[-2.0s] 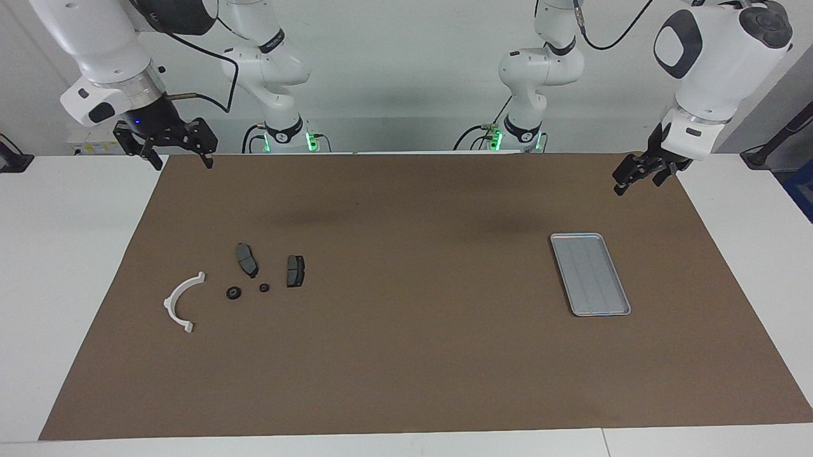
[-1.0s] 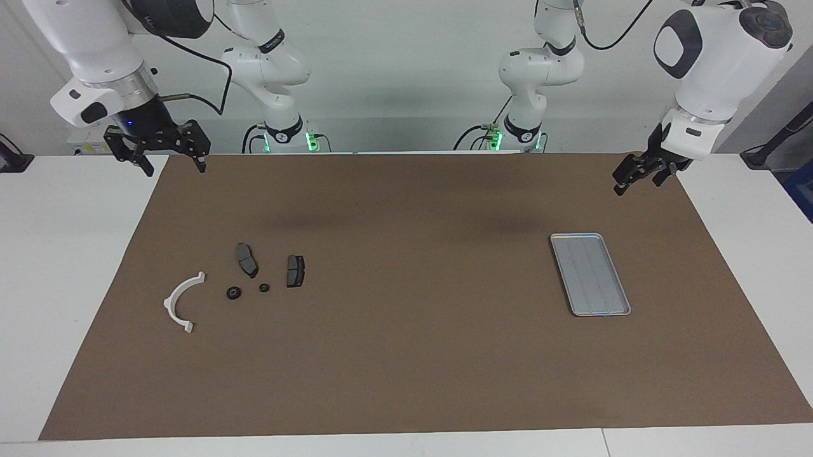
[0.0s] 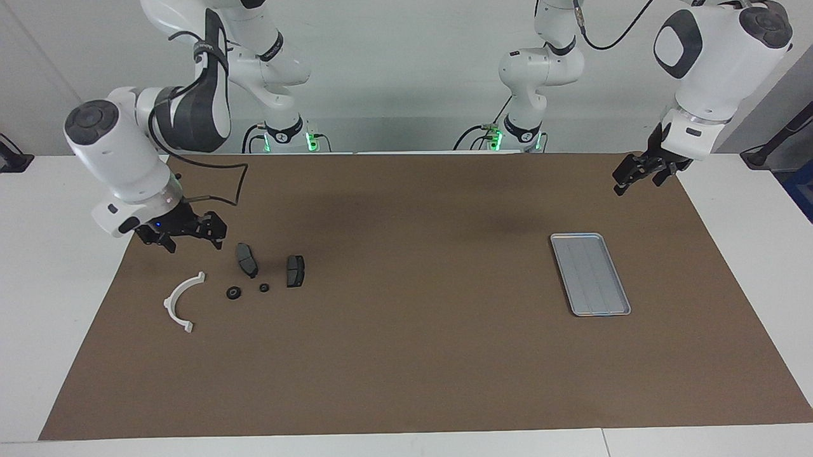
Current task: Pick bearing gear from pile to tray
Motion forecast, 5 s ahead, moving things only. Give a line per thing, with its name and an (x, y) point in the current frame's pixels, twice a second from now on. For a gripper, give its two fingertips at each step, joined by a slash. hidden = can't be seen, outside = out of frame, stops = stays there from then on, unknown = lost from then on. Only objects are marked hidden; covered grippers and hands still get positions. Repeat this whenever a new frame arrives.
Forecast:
larger black bearing gear: (234, 293) (234, 293) (234, 293) (234, 293) (234, 293) (234, 293) (233, 293) (233, 293) (242, 286) (286, 259) (360, 236)
robot's right gripper: (175, 249)/(218, 245) (192, 275)/(232, 271) (210, 297)/(248, 293) (217, 300)/(254, 296) (217, 299)/(252, 295) (216, 294)/(253, 289) (215, 294)/(244, 290) (225, 294)/(238, 292) (232, 289)/(246, 287) (279, 259)/(294, 257) (372, 227)/(387, 225)

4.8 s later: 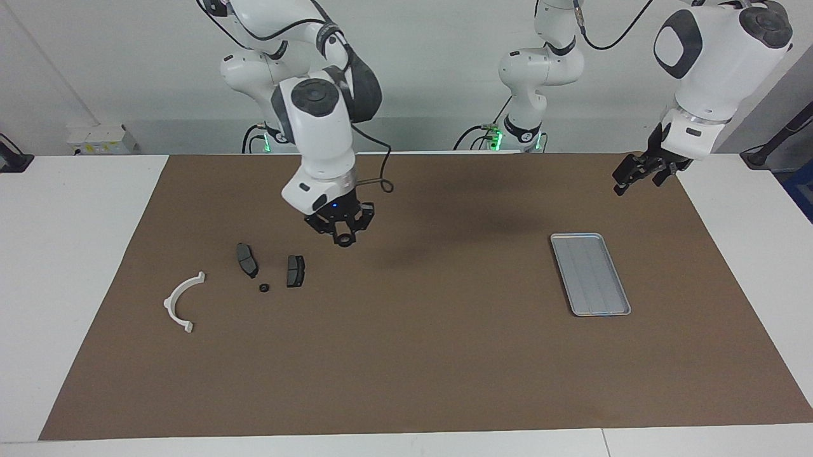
larger black bearing gear: (344, 240) (393, 227) (399, 236) (404, 244) (405, 251) stops
robot's left gripper: (622, 191)/(658, 182) (622, 191)/(658, 182) (622, 191)/(658, 182) (622, 191)/(658, 182) (622, 191)/(658, 182) (622, 191)/(658, 182) (622, 191)/(658, 182) (618, 191)/(653, 183) (581, 199)/(616, 187) (500, 239)/(533, 226) (426, 254)/(456, 242)
robot's right gripper: (351, 236)/(366, 234) (385, 232)/(398, 231) (394, 236)/(407, 234) (398, 250)/(410, 247) (399, 252)/(411, 250) (397, 254)/(409, 252) (394, 255)/(413, 251) (372, 257)/(405, 252) (293, 279)/(330, 270) (264, 285)/(300, 275) (249, 288)/(285, 277)

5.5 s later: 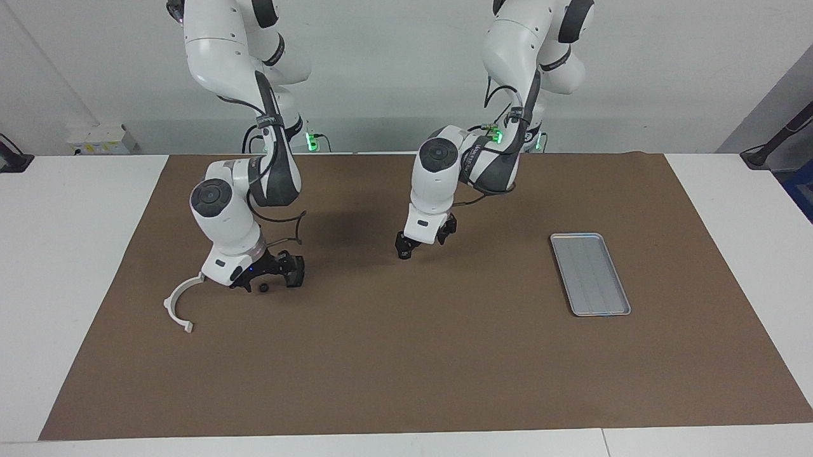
larger black bearing gear: (404, 254) (404, 254) (404, 254) (402, 254) (403, 255) (459, 265) (553, 255) (582, 261) stops
smaller black bearing gear: (264, 288) (264, 288) (264, 288) (264, 288) (281, 282) (327, 264) (386, 240) (408, 240) (412, 244) stops
robot's left gripper: (405, 255)/(435, 242) (392, 258)/(421, 245) (392, 262)/(421, 248) (398, 260)/(413, 253) (403, 261)/(414, 255) (462, 270)/(473, 264) (552, 260)/(563, 255) (583, 267)/(593, 263) (585, 267)/(595, 264) (581, 267)/(591, 264) (578, 267)/(592, 263)
robot's right gripper: (250, 290)/(285, 280) (245, 291)/(277, 282) (255, 291)/(274, 284) (260, 290)/(268, 287) (277, 284)/(287, 282) (323, 266)/(332, 264) (382, 241)/(391, 240) (402, 242)/(411, 241) (410, 245)/(418, 244) (411, 250)/(419, 249) (401, 250)/(427, 248)

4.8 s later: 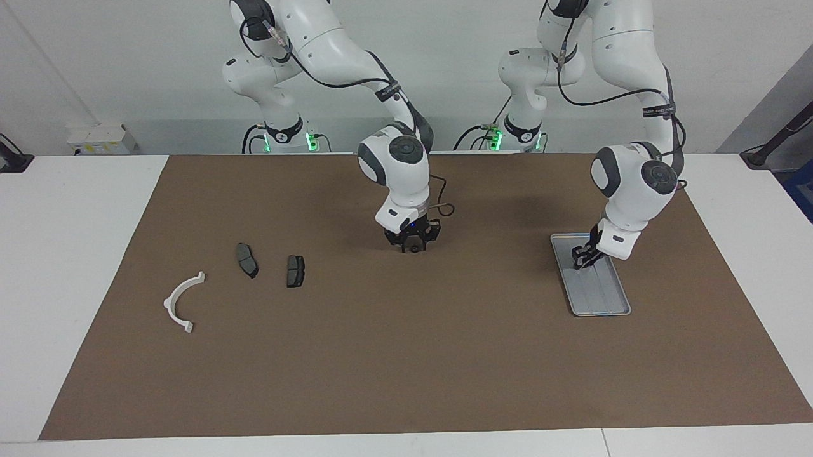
smaller black bearing gear: (414, 249) (414, 249) (414, 249) (414, 249) (414, 249) (414, 249) (414, 249) (414, 249) (414, 249) (429, 250) (455, 253)
robot's left gripper: (579, 267)/(591, 263) (577, 269)/(604, 260) (562, 266)/(591, 255) (487, 260)/(515, 245) (420, 254)/(447, 239) (409, 257)/(435, 244) (402, 254)/(427, 241) (404, 254)/(425, 243) (409, 253)/(420, 247) (419, 249)/(425, 245) (484, 258)/(491, 253)
robot's right gripper: (405, 251)/(423, 249) (392, 249)/(426, 247) (339, 253)/(378, 250) (266, 252)/(307, 247) (215, 218)/(259, 214) (196, 194)/(240, 191) (188, 186)/(233, 184) (181, 185)/(227, 183) (172, 182)/(218, 181) (170, 173)/(216, 172) (166, 168)/(212, 167)

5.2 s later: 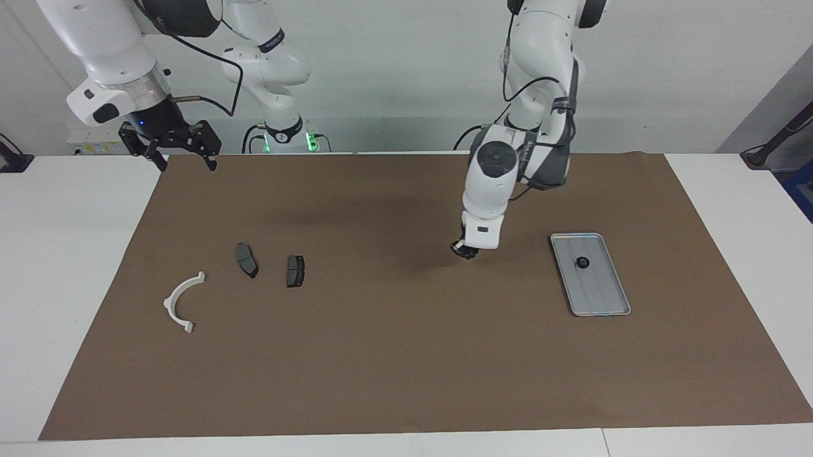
smaller black bearing gear: (465, 254) (538, 267) (597, 281) (599, 287) stops
robot's left gripper: (520, 262)/(527, 257) (585, 270)/(592, 266) (597, 283)/(603, 280) (601, 289)/(608, 286) (598, 292)/(609, 286) (595, 288)/(620, 274) (608, 233)/(635, 219) (614, 197)/(642, 185) stops

